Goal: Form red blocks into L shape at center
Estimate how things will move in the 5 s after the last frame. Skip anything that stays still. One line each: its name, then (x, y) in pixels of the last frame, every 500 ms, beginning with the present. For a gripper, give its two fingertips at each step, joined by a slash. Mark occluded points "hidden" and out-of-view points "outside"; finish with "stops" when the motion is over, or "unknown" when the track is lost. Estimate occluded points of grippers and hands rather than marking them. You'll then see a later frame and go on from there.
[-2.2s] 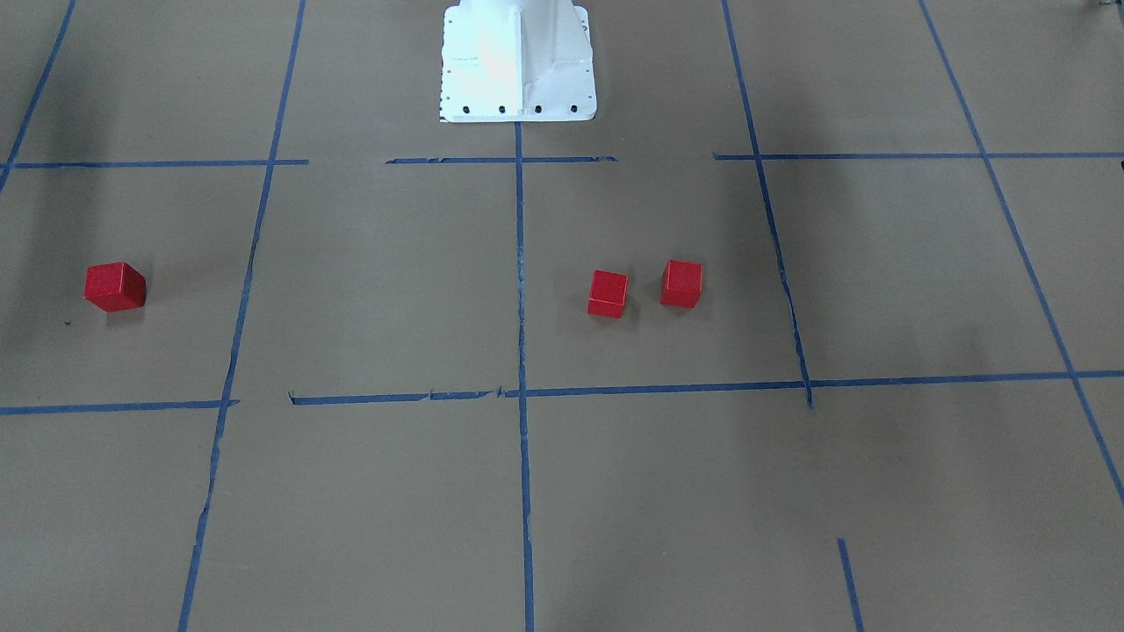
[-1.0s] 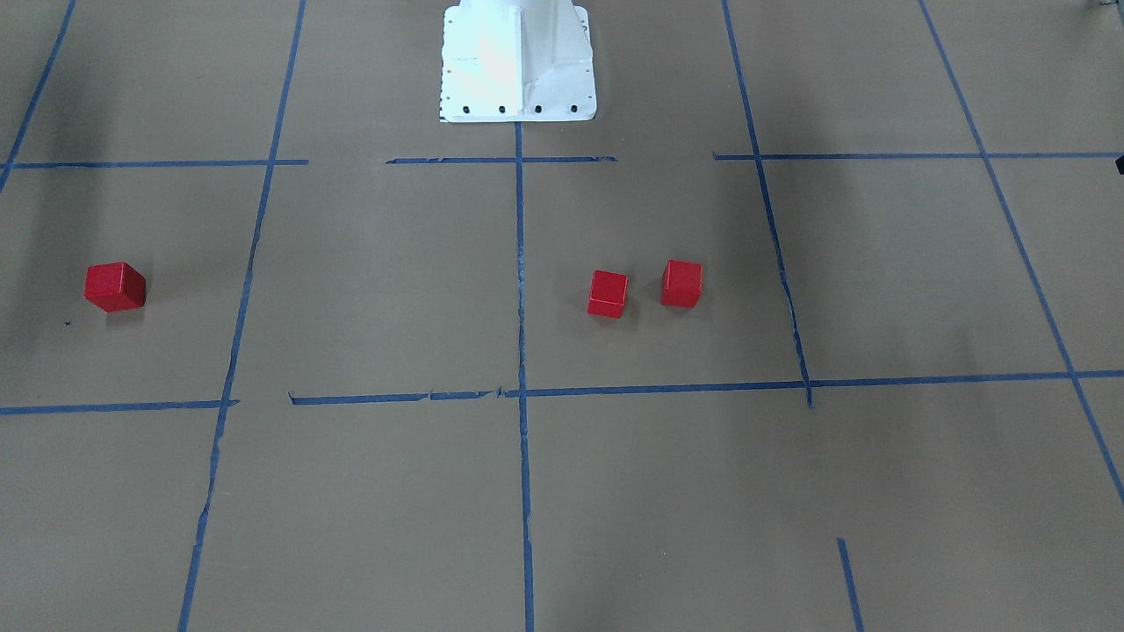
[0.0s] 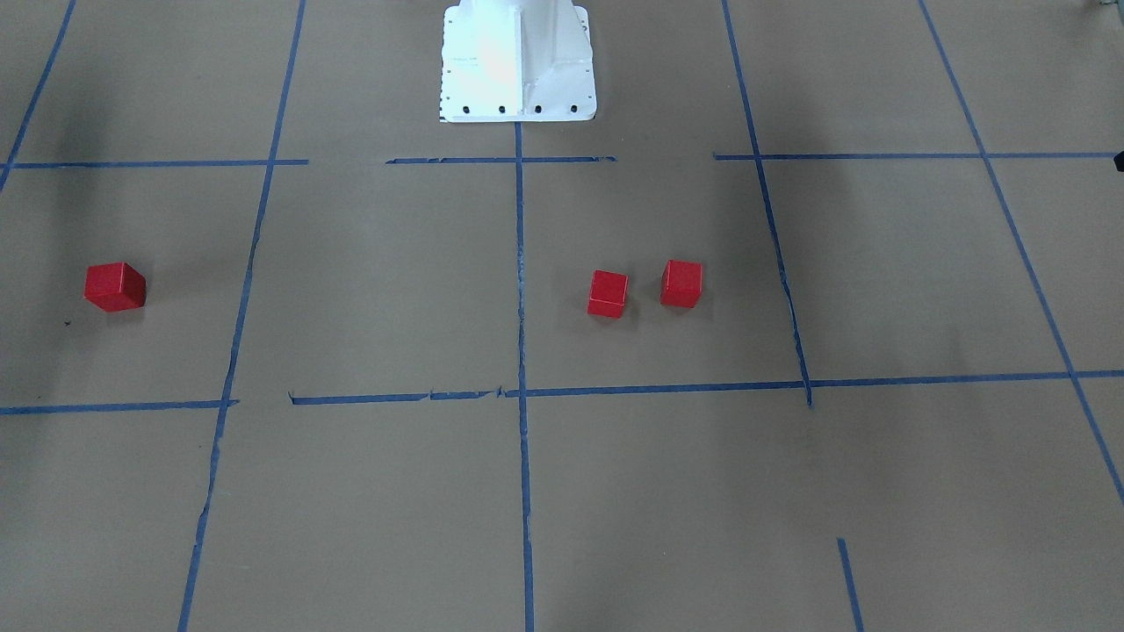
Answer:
red cube block: (116, 286) (116, 286) (116, 286) (116, 286) (121, 286) (129, 286) (250, 269) (399, 250) (458, 247) (517, 244) (522, 245)
robot's right gripper: outside (69, 225)/outside (139, 255)/(73, 263) (136, 271)/(70, 276) (139, 277)/(75, 280) (137, 280)/(99, 283) (259, 266)/(223, 272) (441, 239)/(404, 242) (526, 247)/(490, 245) (537, 242)/(503, 240) (536, 246)/(501, 244)

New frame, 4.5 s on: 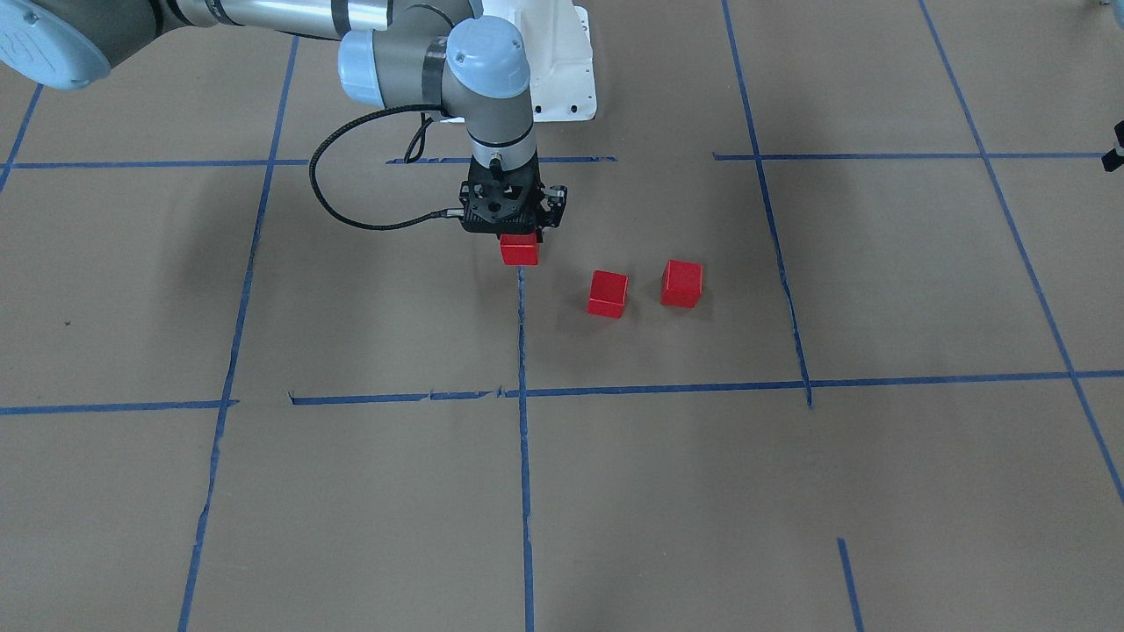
robot's left gripper: outside/(1094, 149) outside/(1094, 149) outside/(1094, 149) outside/(1094, 150) outside/(1062, 159) (977, 211)/(919, 199) (726, 230)/(670, 208) (641, 256)/(582, 239) (634, 284)/(575, 270) (638, 298)/(579, 286) (630, 310)/(579, 300)
robot's right gripper: (537, 242)/(503, 240) (536, 246)/(501, 244) (542, 246)/(508, 244) (549, 244)/(500, 241) (537, 224)/(475, 223) (425, 178)/(359, 177) (326, 186)/(258, 185) (309, 187)/(239, 185) stops

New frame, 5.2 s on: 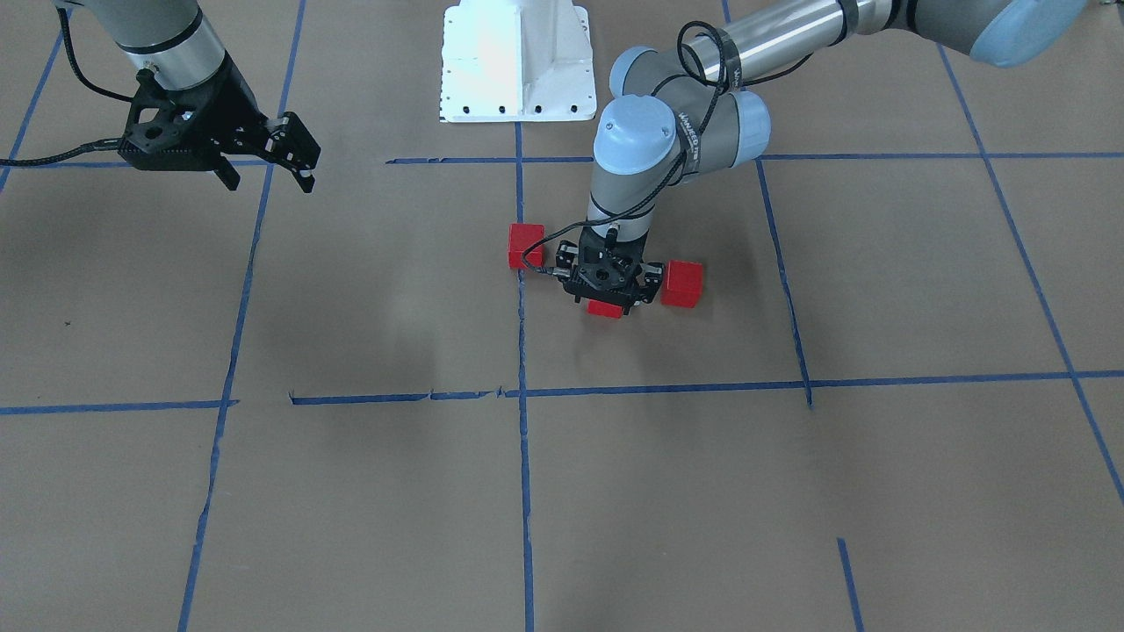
red cube block: (608, 293) (574, 290) (541, 287) (508, 284) (515, 280) (522, 275) stops
robot's left gripper: (625, 314)/(581, 305) (577, 306)/(541, 301) (521, 304)/(484, 303) (526, 304)/(489, 305) (532, 303)/(496, 304) (541, 294)/(505, 297) (543, 288)/(507, 290) (541, 285)/(505, 287) (541, 285)/(504, 286) (551, 283)/(496, 284) (568, 252)/(504, 248)

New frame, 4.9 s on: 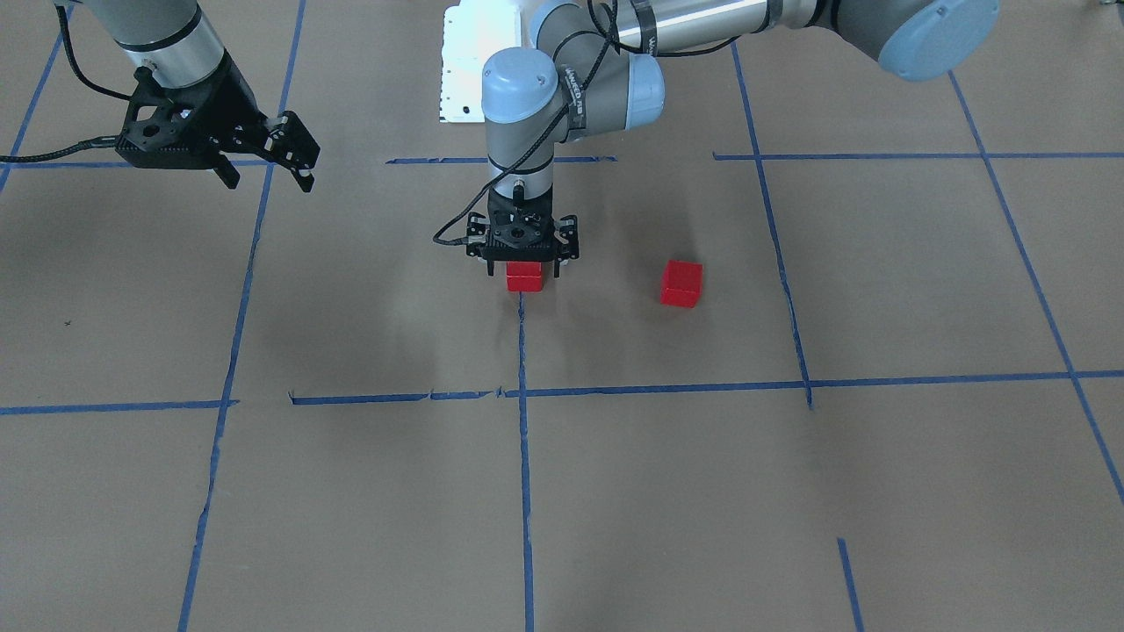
red cube block: (681, 283) (681, 283) (681, 283) (681, 283) (681, 283) (681, 283) (673, 282) (660, 281) (648, 280) (629, 277) (608, 273)
robot's left gripper: (556, 262)/(493, 259) (629, 246)/(565, 243) (696, 269)/(631, 263) (718, 288)/(656, 284) (712, 298)/(652, 295) (715, 302)/(656, 301) (712, 302)/(655, 300) (690, 295)/(655, 293) (676, 290)/(646, 304) (639, 272)/(621, 295) (605, 255)/(596, 282)

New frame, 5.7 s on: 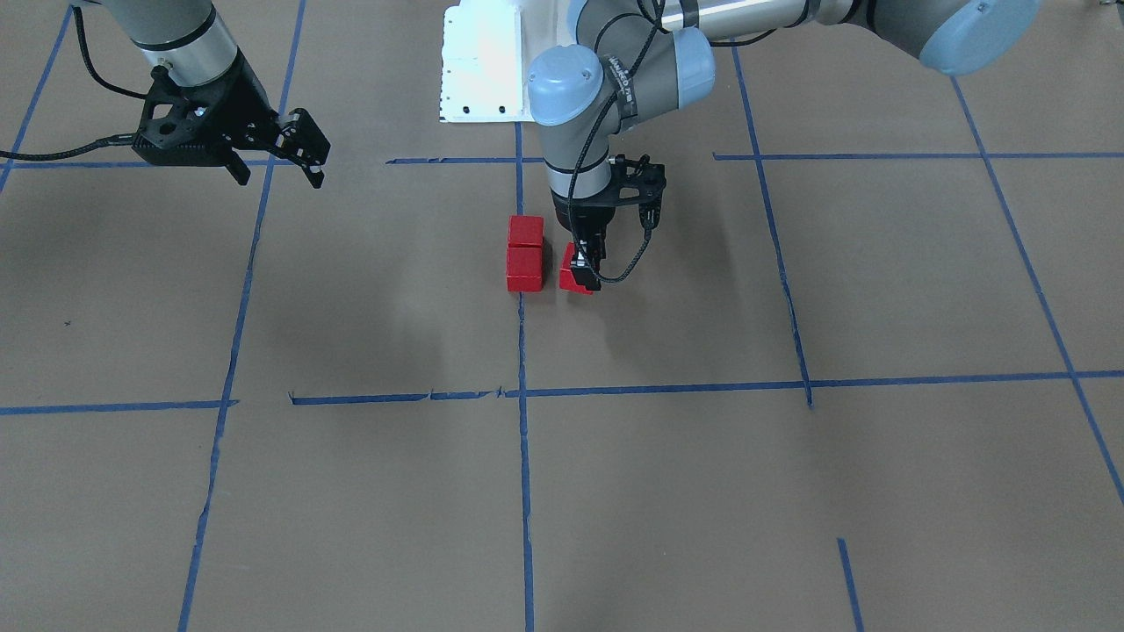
robot's left gripper: (598, 264)/(595, 293) (590, 272)/(588, 301) (587, 274)/(588, 302) (583, 271)/(586, 299) (578, 265)/(581, 293) (577, 263)/(581, 291) (571, 261)/(575, 291) (572, 250)/(577, 296) (585, 225)/(579, 272) (656, 174)/(630, 214) (778, 180)/(736, 214)
robot's right gripper: (317, 184)/(249, 181) (318, 184)/(250, 181) (318, 184)/(250, 181) (319, 183)/(251, 181) (319, 182)/(252, 179) (320, 181)/(252, 179) (319, 181)/(252, 179) (319, 182)/(251, 179) (319, 182)/(251, 179) (267, 194)/(198, 187) (150, 201)/(77, 194)

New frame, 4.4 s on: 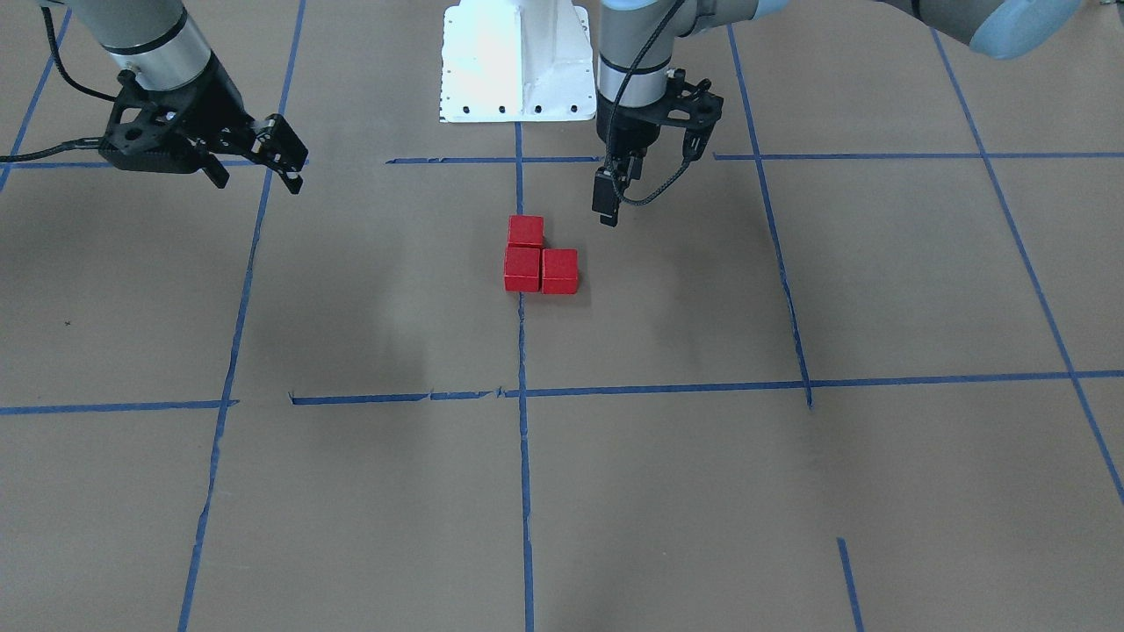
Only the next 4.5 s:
robot's left gripper: (631, 183)/(612, 226) (740, 176)/(701, 211) (885, 181)/(831, 207) (1042, 186)/(976, 194) outside/(1119, 174) outside stops
robot's right gripper: (294, 189)/(226, 184) (187, 201)/(115, 193) (42, 199)/outside outside outside outside outside outside stops

